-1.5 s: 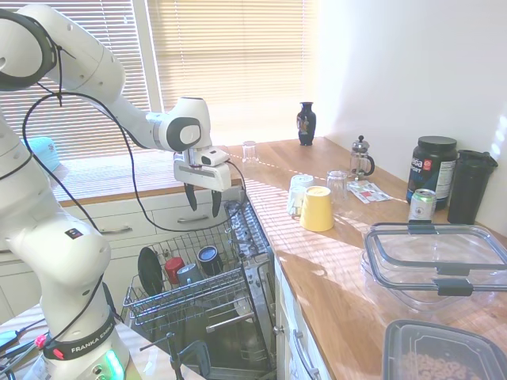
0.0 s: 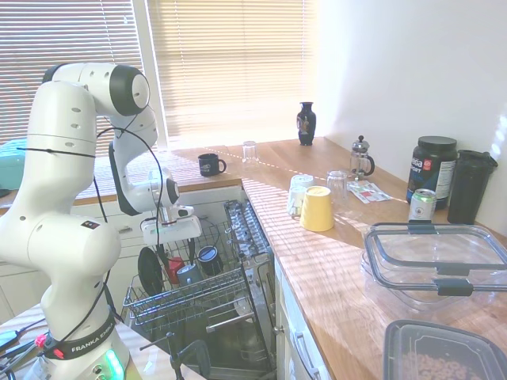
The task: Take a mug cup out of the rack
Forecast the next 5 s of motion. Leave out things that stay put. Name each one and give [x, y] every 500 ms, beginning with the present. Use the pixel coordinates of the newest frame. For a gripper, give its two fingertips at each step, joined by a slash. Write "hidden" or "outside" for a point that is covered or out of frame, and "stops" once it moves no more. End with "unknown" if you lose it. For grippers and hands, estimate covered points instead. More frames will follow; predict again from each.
light blue mug: [190, 277] [190, 277] [190, 277] [190, 276] [192, 274] [194, 270] [191, 256] [185, 226] [206, 176] [249, 175] [264, 187]
gripper: [193, 260]/[171, 264] [199, 275]/[178, 281] [209, 282]/[188, 289] [205, 281]/[188, 287] [200, 285]/[192, 287] [197, 281]/[196, 281] [189, 269]/[189, 269] [184, 237]/[184, 237] [204, 186]/[204, 186] [244, 185]/[244, 185] [258, 195]/[258, 195]

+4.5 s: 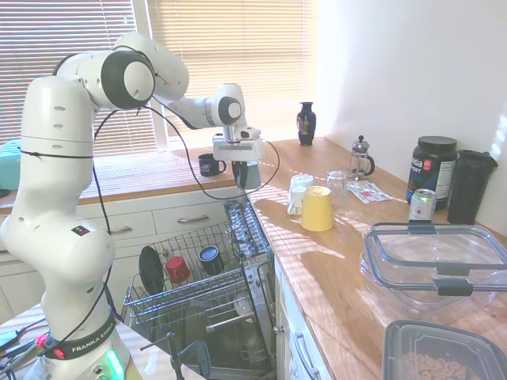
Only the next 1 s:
light blue mug: [249, 175] [264, 187] [267, 188]
gripper: [244, 185]/[244, 185] [258, 195]/[258, 195] [261, 195]/[261, 195]

